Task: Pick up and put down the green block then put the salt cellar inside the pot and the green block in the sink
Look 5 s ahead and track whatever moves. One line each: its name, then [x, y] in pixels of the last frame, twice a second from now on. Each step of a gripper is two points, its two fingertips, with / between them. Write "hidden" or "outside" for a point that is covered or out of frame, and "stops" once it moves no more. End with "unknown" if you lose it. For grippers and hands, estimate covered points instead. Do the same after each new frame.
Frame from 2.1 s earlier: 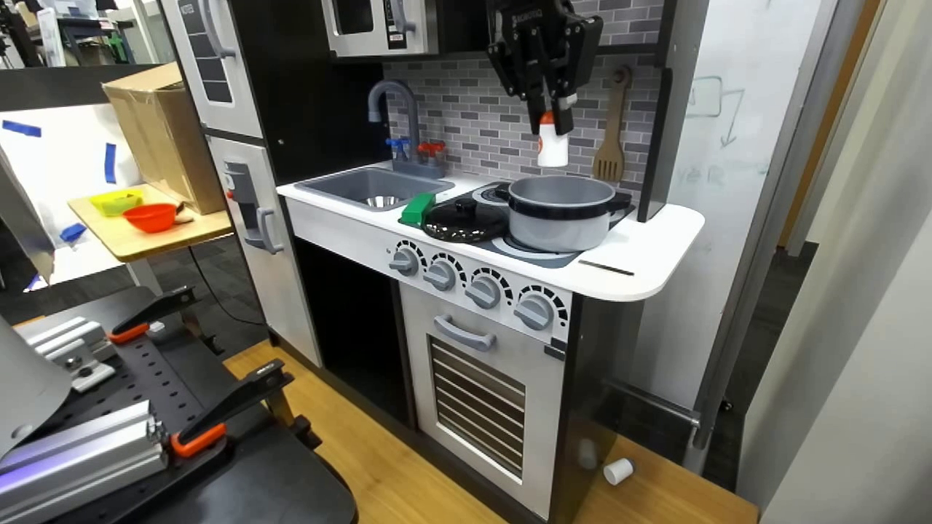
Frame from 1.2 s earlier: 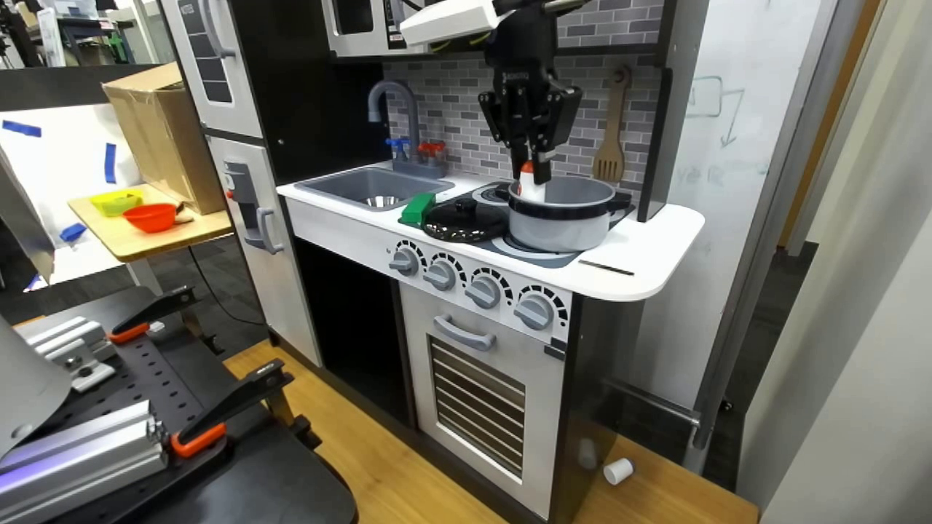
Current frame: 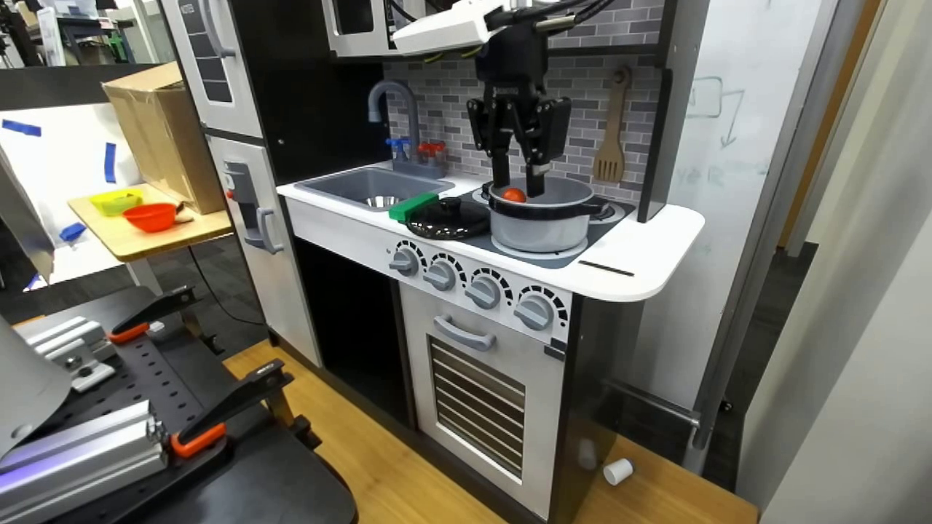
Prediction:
black robot gripper: [501, 186]/[536, 195] [493, 180]/[544, 190] [479, 162]/[532, 173] [422, 126]/[473, 134] [389, 125]/[438, 135] [389, 125]/[438, 135] [386, 127]/[436, 138] [369, 137]/[424, 146] [376, 156]/[436, 164] [386, 166]/[447, 173] [389, 166]/[449, 172]

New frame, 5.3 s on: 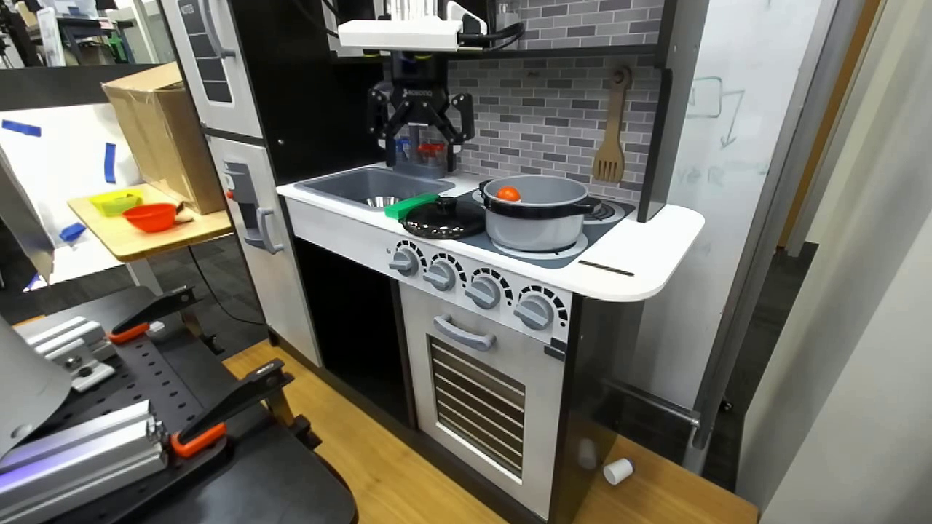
black robot gripper: [390, 166]/[450, 172] [381, 166]/[440, 174] [368, 171]/[429, 179] [359, 176]/[420, 183] [361, 176]/[424, 185] [367, 181]/[429, 190] [367, 186]/[427, 195] [371, 190]/[429, 201] [374, 192]/[431, 204] [372, 192]/[430, 203] [369, 186]/[430, 194]

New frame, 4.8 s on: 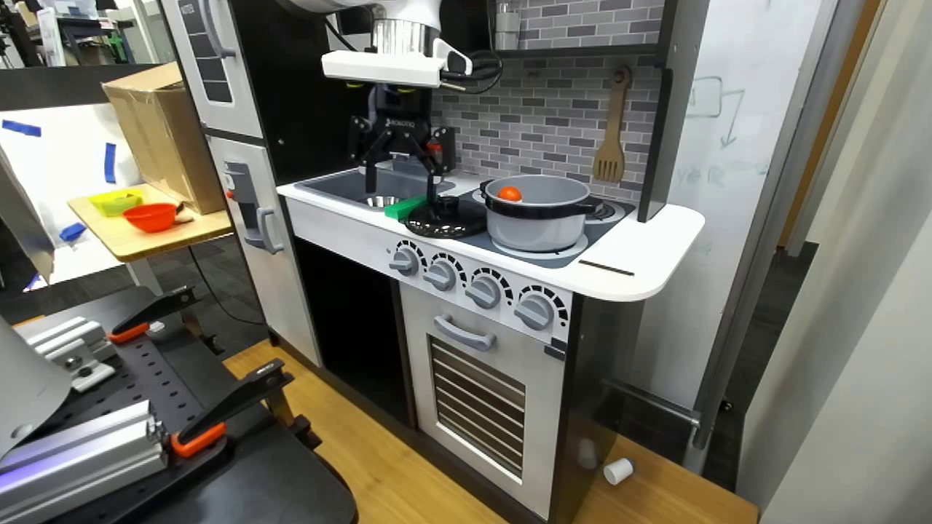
black robot gripper: [370, 192]/[430, 202] [369, 176]/[431, 182] [366, 166]/[428, 172] [364, 176]/[428, 180] [365, 180]/[431, 183] [368, 180]/[433, 185] [370, 188]/[436, 193] [372, 198]/[438, 202] [373, 201]/[438, 205] [379, 202]/[433, 204] [398, 205]/[428, 206]

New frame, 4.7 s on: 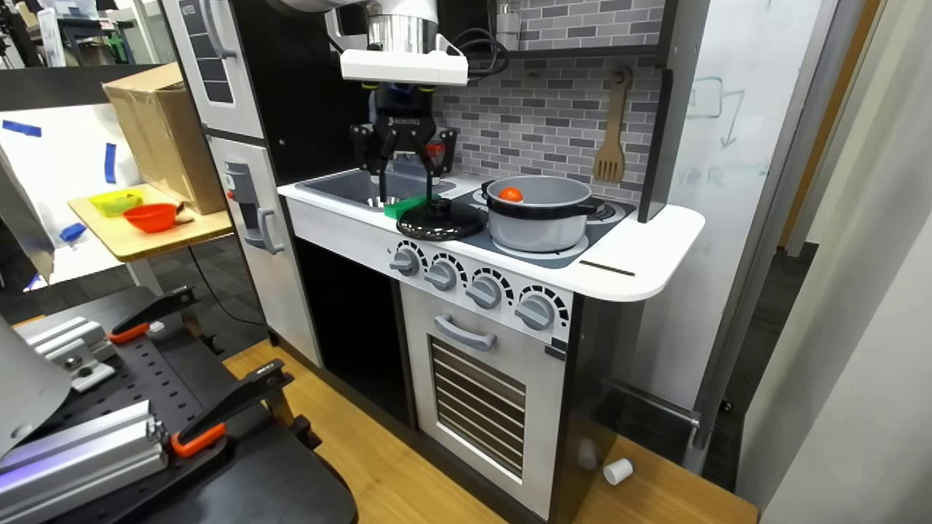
black robot gripper: [383, 202]/[430, 204] [411, 207]/[427, 207] [413, 205]/[435, 206] [395, 192]/[448, 193] [390, 173]/[457, 172] [379, 180]/[445, 180] [369, 178]/[437, 179] [356, 174]/[424, 178] [348, 172]/[415, 178] [356, 188]/[421, 195] [366, 199]/[429, 206]

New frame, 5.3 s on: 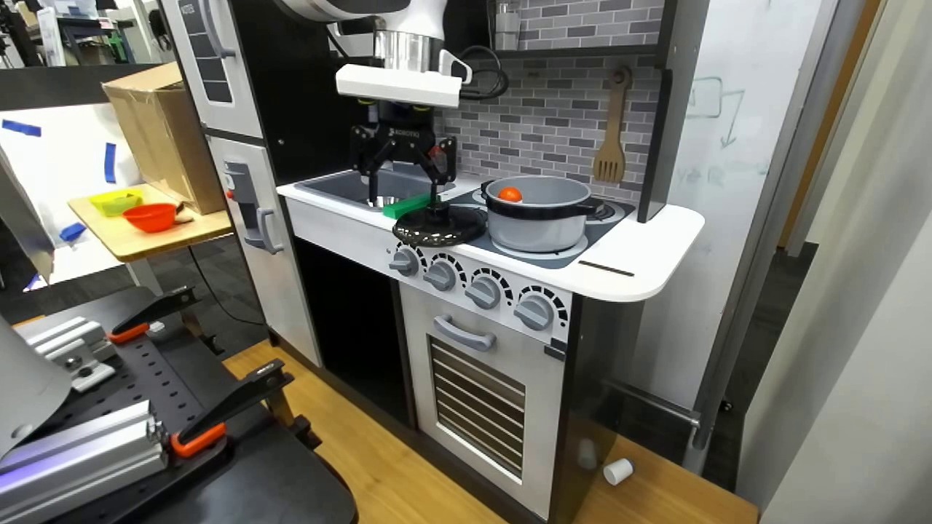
green block: [412, 207] [408, 206] [404, 205] [398, 199] [380, 178] [365, 172] [356, 173] [353, 163] [350, 155] [347, 158] [345, 164]
black robot gripper: [371, 202]/[433, 210] [383, 204]/[424, 210] [392, 205]/[416, 209] [386, 202]/[409, 206] [368, 182]/[393, 185] [352, 178]/[378, 181] [343, 179]/[369, 182] [341, 169]/[366, 172] [339, 161]/[364, 165] [335, 163]/[360, 168] [333, 168]/[357, 173]

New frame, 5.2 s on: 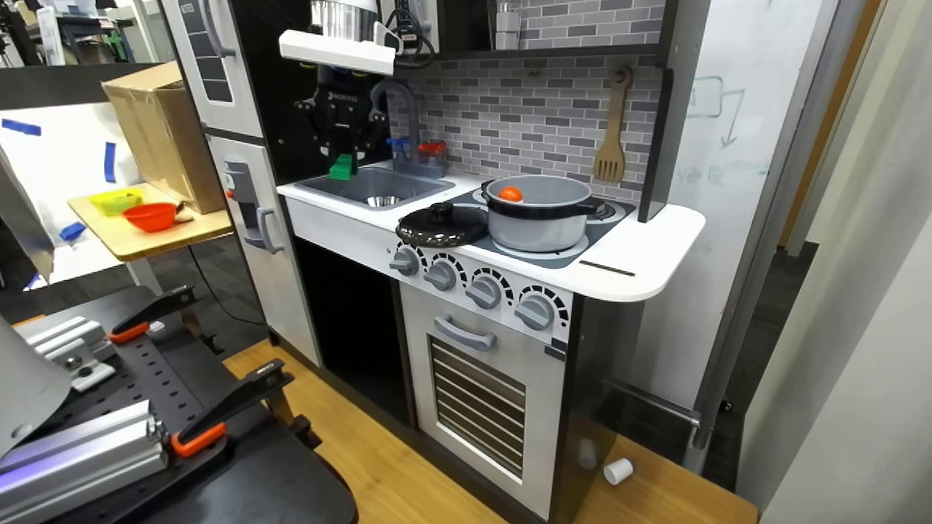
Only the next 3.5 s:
black robot gripper: [332, 170]/[355, 175] [331, 171]/[355, 175] [331, 172]/[354, 175] [329, 173]/[363, 172] [328, 175]/[372, 169] [324, 176]/[383, 165] [339, 172]/[395, 167] [315, 162]/[373, 167]

